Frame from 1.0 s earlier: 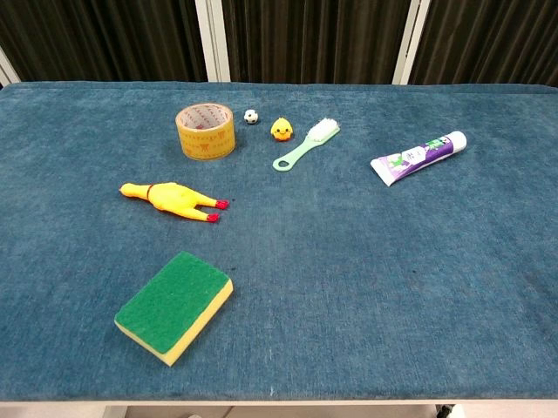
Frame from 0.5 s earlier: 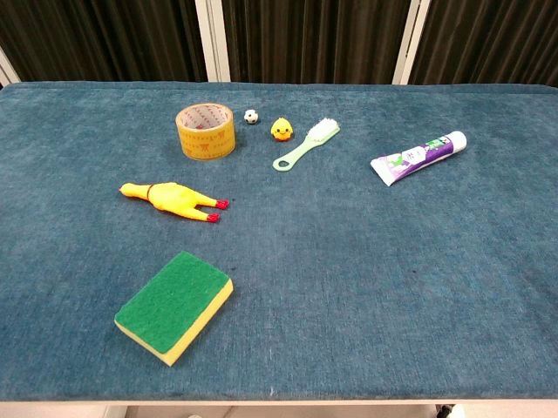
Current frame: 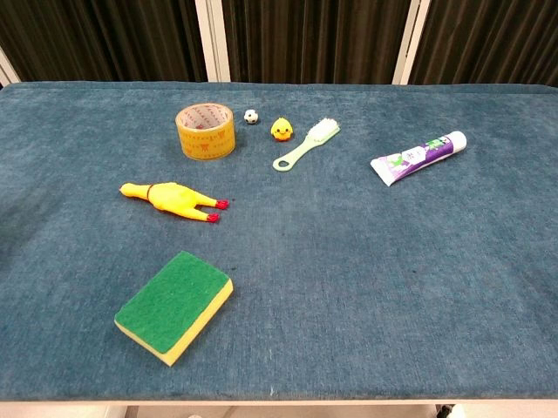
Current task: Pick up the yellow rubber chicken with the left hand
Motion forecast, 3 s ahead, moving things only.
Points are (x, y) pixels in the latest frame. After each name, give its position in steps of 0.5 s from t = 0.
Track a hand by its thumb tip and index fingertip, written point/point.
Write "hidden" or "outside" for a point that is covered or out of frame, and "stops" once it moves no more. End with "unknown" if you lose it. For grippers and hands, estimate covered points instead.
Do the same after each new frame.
yellow rubber chicken: (173, 199) (173, 199) (174, 199) (174, 199) (171, 197) (149, 183) (124, 132)
left robot hand: outside (77, 215)/(109, 141) (137, 220)/(167, 167) (169, 221)/(196, 181) (171, 214)/(192, 181) (156, 195)/(167, 170) (133, 145)/(144, 118)

